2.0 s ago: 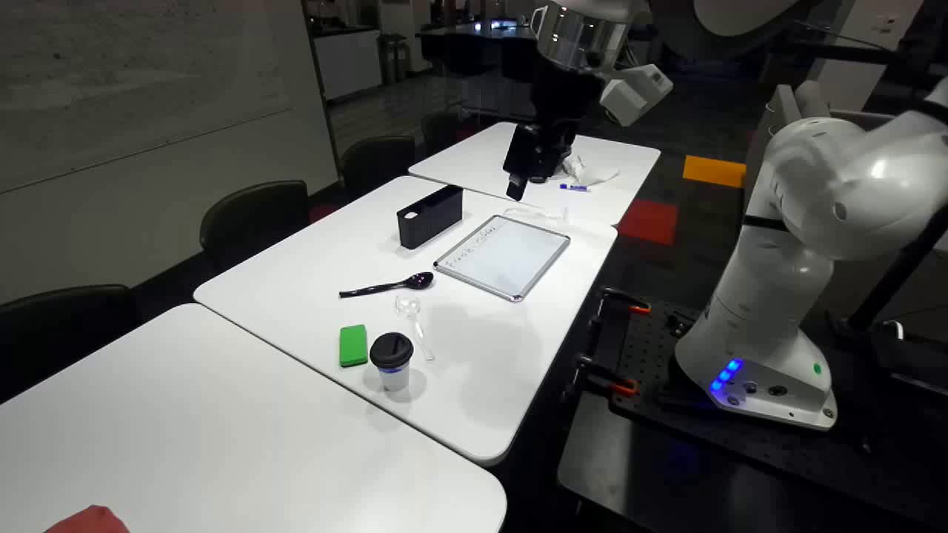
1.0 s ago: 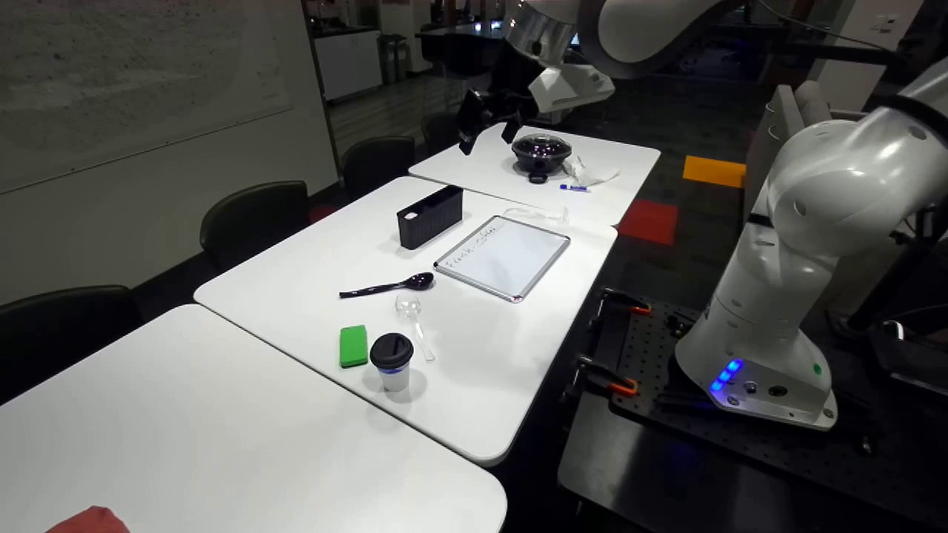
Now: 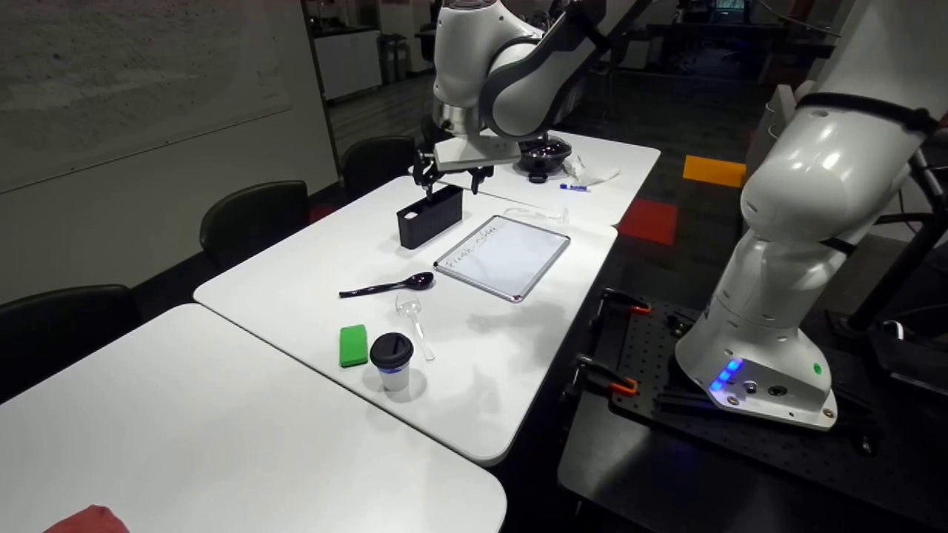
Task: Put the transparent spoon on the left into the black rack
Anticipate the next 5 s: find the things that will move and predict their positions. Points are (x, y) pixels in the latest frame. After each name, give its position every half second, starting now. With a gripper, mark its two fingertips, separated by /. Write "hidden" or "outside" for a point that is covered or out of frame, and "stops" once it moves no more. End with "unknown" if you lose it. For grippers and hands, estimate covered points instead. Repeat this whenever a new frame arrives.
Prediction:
transparent plastic spoon: (416, 327) (416, 327) (416, 327) (416, 327) (416, 327) (416, 327) (417, 328) (418, 330) (412, 310) (413, 248) (428, 195)
gripper: (470, 191)/(429, 197) (456, 236)/(415, 240) (435, 282)/(395, 284) (433, 295)/(395, 298) (437, 307)/(400, 312) (438, 309)/(402, 315) (436, 314)/(403, 321) (423, 321)/(410, 323) (415, 309)/(408, 310) (410, 231)/(403, 232) (433, 172)/(426, 173)

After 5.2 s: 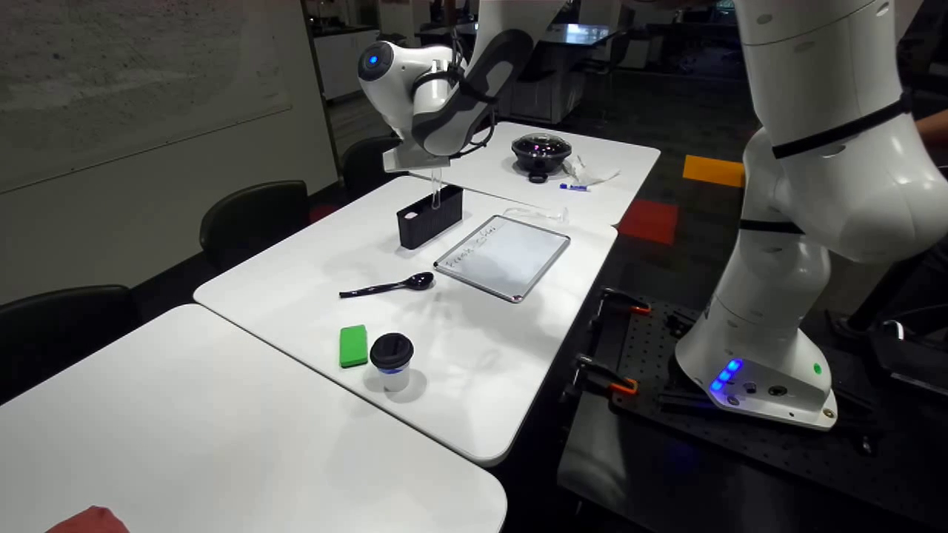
transparent plastic spoon: (436, 179) (436, 176) (436, 176) (443, 167) (447, 170) (447, 183) (446, 194) hidden hidden hidden (459, 188)
gripper: (439, 161)/(432, 162) (439, 145)/(433, 145) (433, 146)/(427, 146) (442, 124)/(436, 124) (446, 127)/(441, 127) (444, 141)/(439, 141) (449, 155)/(444, 155) (456, 168)/(451, 168) (460, 170)/(447, 169) (450, 156)/(423, 151) (440, 132)/(413, 123)

